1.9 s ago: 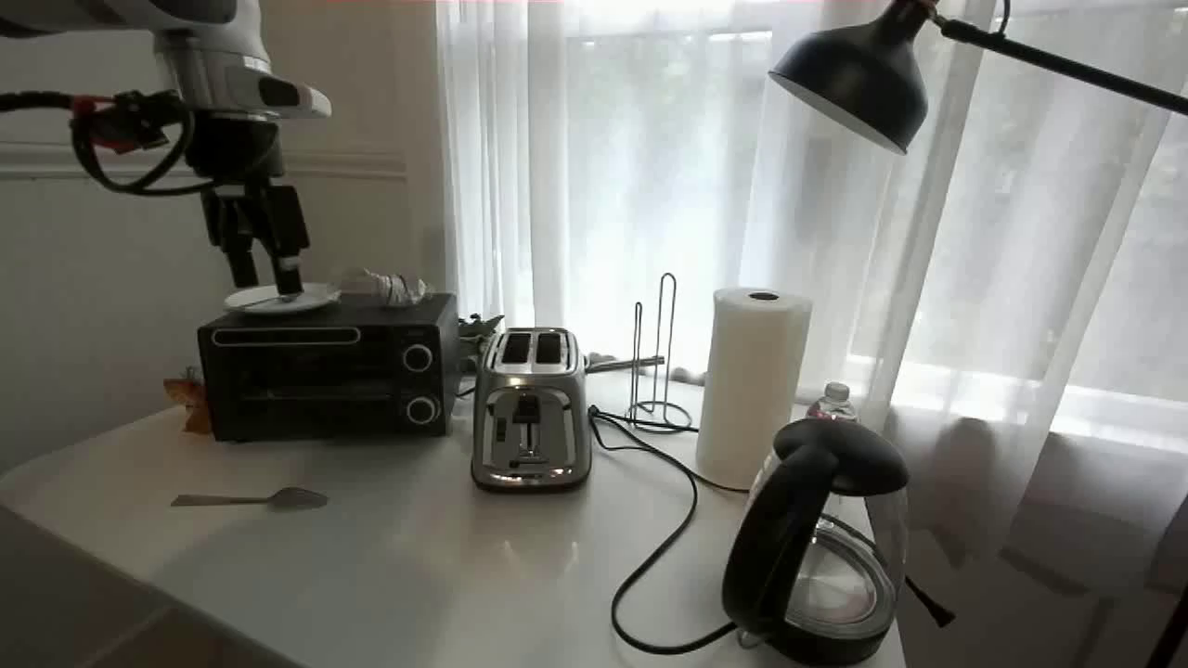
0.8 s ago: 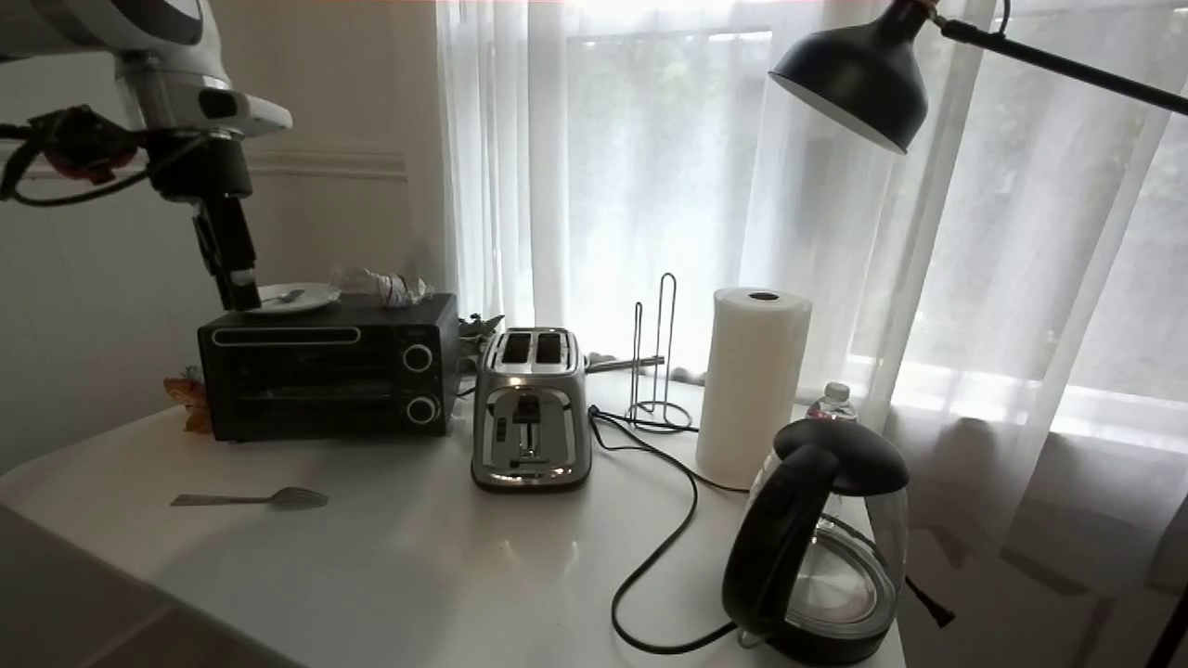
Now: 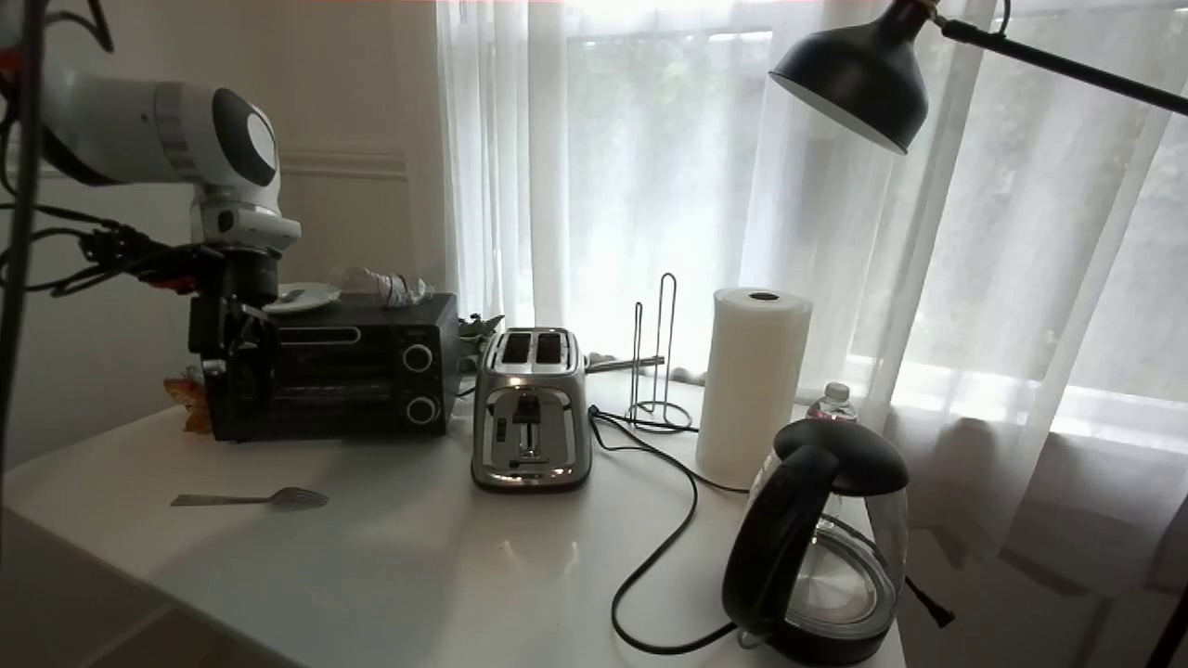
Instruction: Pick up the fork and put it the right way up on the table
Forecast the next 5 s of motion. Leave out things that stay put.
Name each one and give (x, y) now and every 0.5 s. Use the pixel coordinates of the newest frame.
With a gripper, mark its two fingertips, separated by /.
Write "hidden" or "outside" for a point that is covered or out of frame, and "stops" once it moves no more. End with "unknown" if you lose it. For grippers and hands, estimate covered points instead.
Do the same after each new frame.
gripper: (225, 395)/(264, 397) (226, 437)/(264, 435) (232, 442)/(269, 438) (247, 463)/(285, 454) (253, 479)/(292, 464) (268, 491)/(305, 472) (266, 507)/(302, 489) (262, 513)/(297, 495) (260, 516)/(291, 502) (259, 524)/(282, 513) (257, 529)/(274, 522)

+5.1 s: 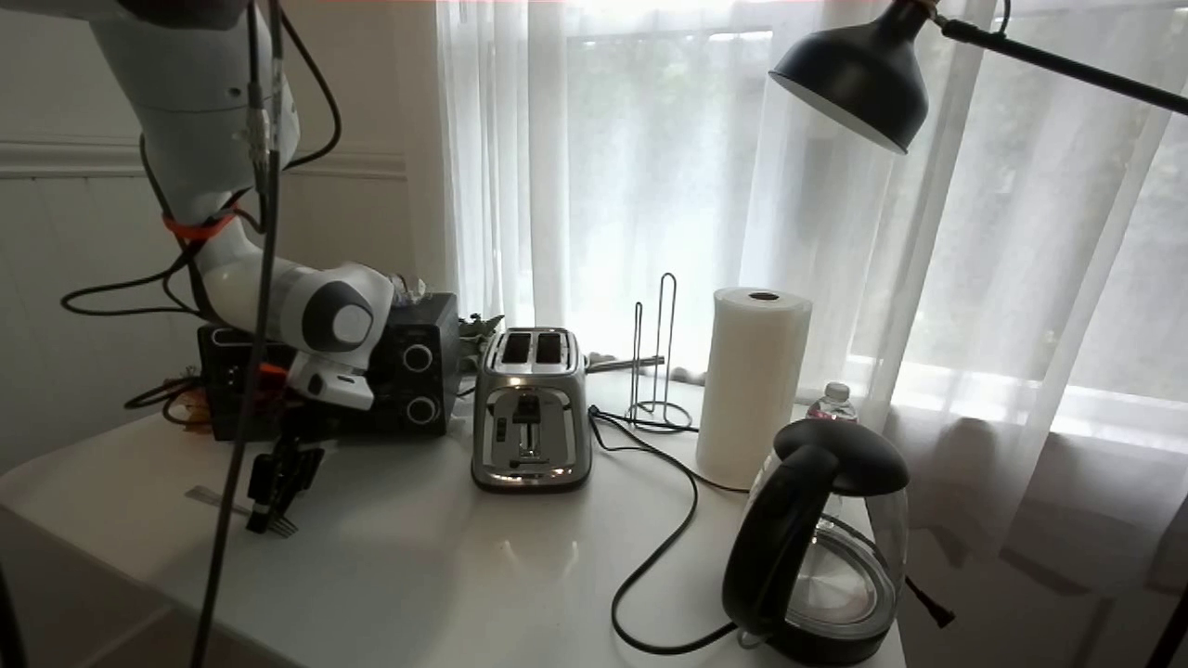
metal fork: (245, 510) (243, 508) (240, 503) (271, 482) (303, 460) (338, 436) (336, 428) (358, 422) (376, 442) (376, 453) (374, 461)
gripper: (257, 530)/(273, 523) (258, 531)/(269, 526) (264, 527)/(269, 524) (298, 504)/(301, 503) (347, 478)/(349, 476) (368, 459)/(369, 456) (361, 456)/(362, 452) (379, 442)/(380, 438) (403, 445)/(404, 441) (409, 460)/(409, 451) (409, 458)/(409, 456)

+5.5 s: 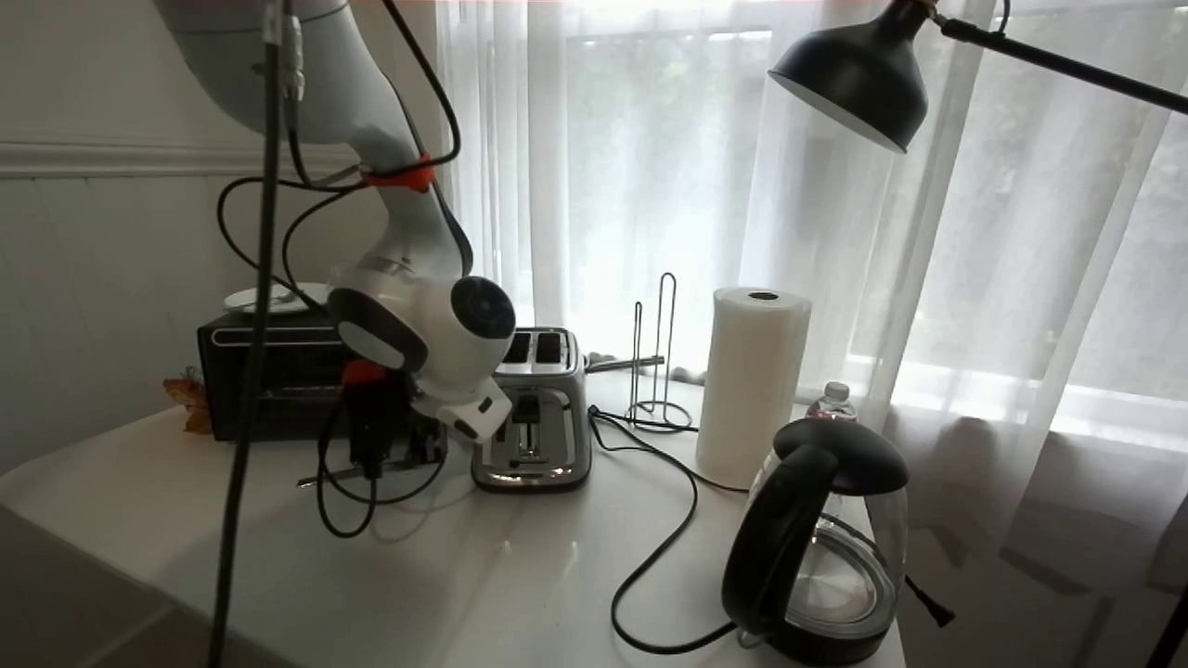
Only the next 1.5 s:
gripper: (409, 458)/(406, 430) (383, 469)/(372, 419) (351, 436)/(336, 390) (346, 401)/(329, 357)

